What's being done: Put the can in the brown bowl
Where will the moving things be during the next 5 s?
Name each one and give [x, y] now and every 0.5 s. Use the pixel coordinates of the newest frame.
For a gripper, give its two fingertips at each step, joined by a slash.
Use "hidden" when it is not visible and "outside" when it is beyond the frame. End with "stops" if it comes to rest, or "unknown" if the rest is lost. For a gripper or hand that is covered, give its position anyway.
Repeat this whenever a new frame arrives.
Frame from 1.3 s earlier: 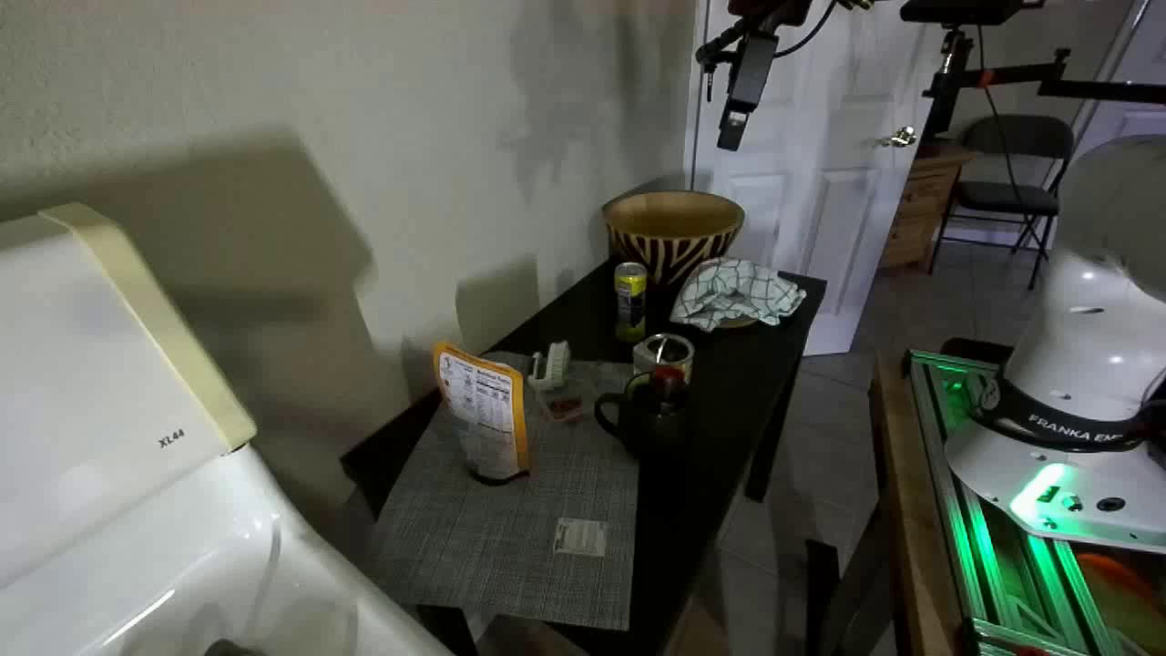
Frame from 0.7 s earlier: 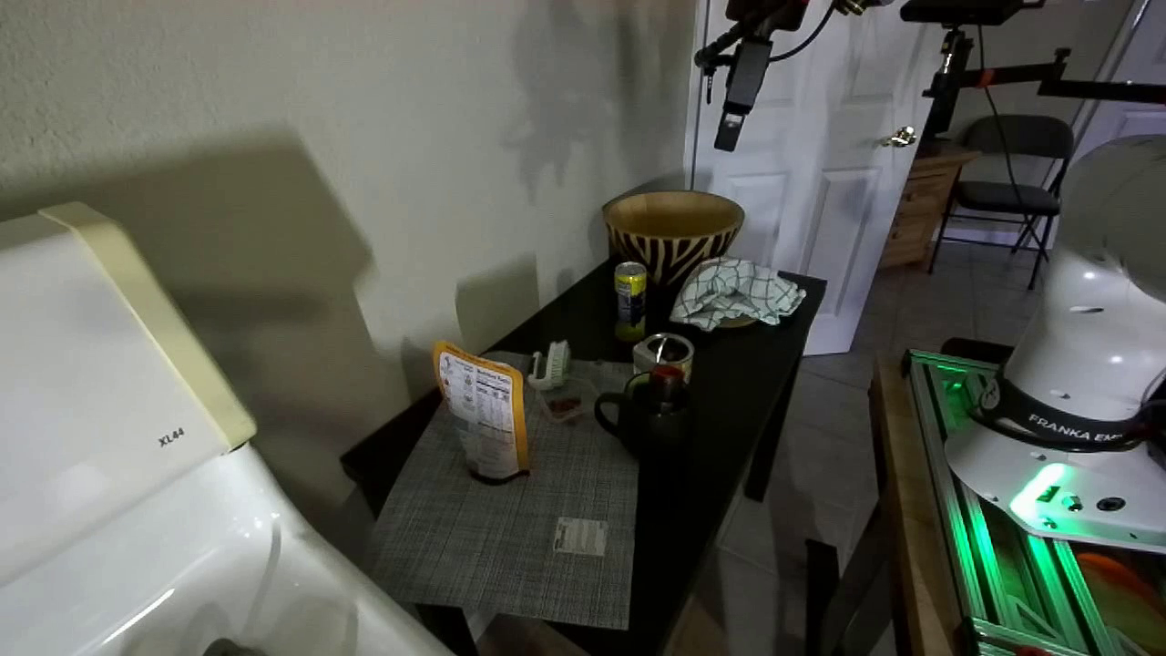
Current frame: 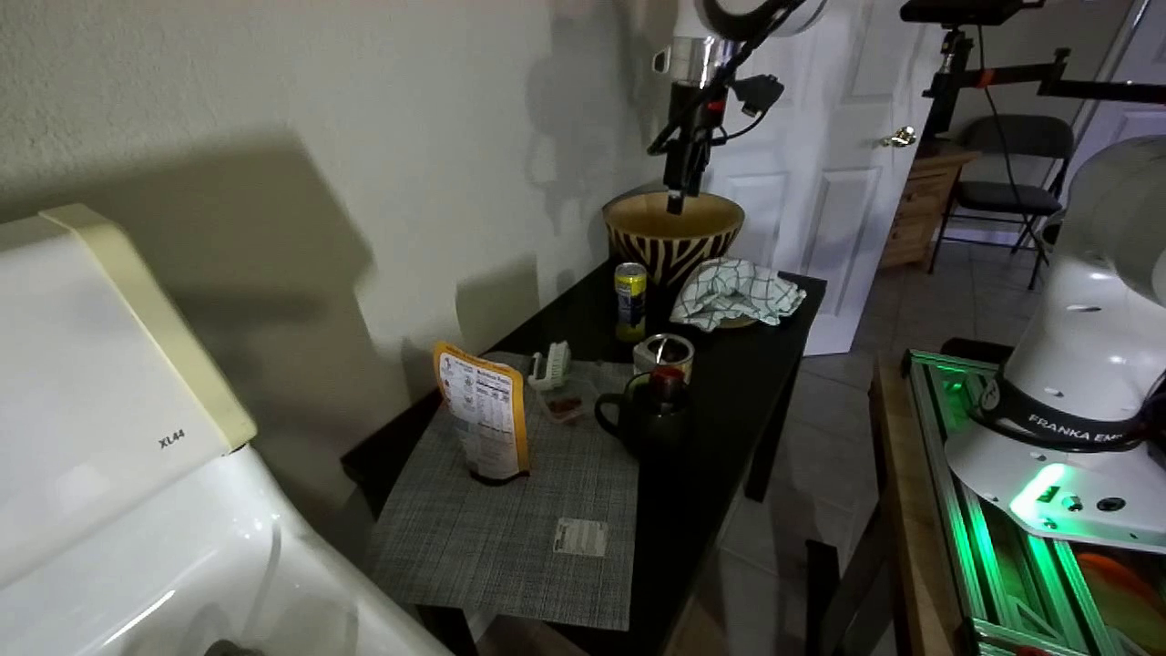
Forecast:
yellow can: [630, 302] [630, 302] [630, 302] [630, 302] [636, 295] [648, 280] [663, 255] [704, 158] [698, 173] [677, 202] [667, 217]
gripper: [691, 197]/[676, 213] [672, 226]/[653, 245] [671, 236]/[650, 254] [653, 262]/[625, 279] [642, 274]/[614, 290] [639, 278]/[619, 290] [671, 230]/[653, 241] [720, 123]/[700, 128] [718, 144]/[697, 150] [687, 194]/[665, 200] [678, 199]/[655, 203]

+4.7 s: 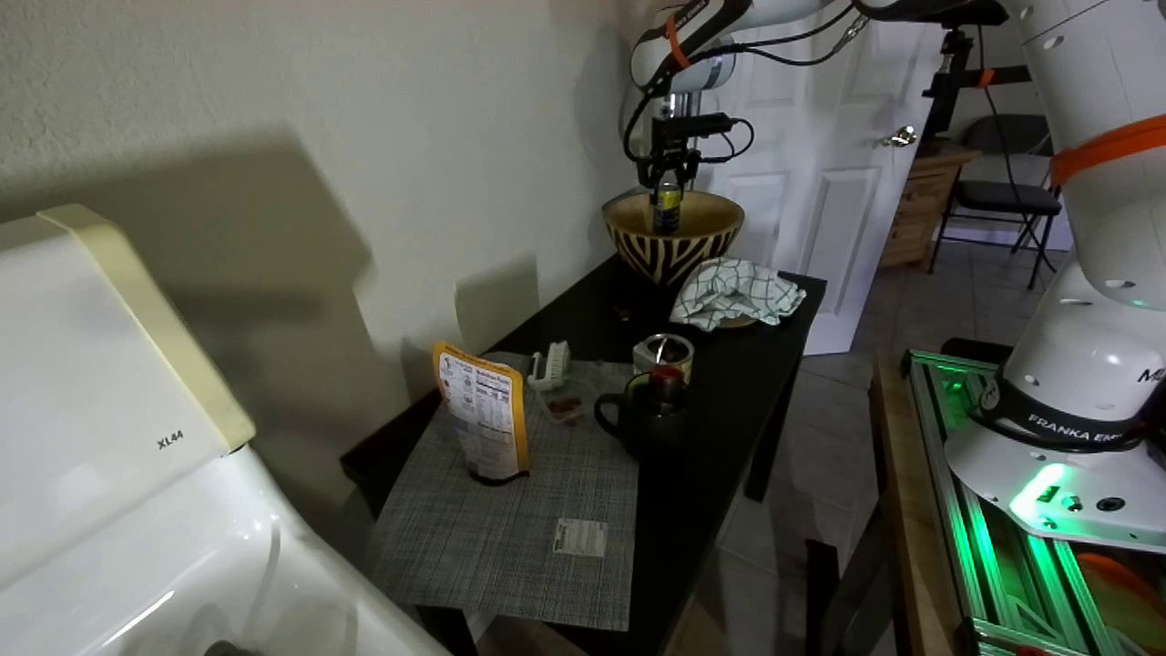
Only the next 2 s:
gripper: [680, 199]/[657, 204] [681, 205]/[657, 209] [683, 217]/[657, 221] [685, 183]/[650, 188] [697, 159]/[668, 164]

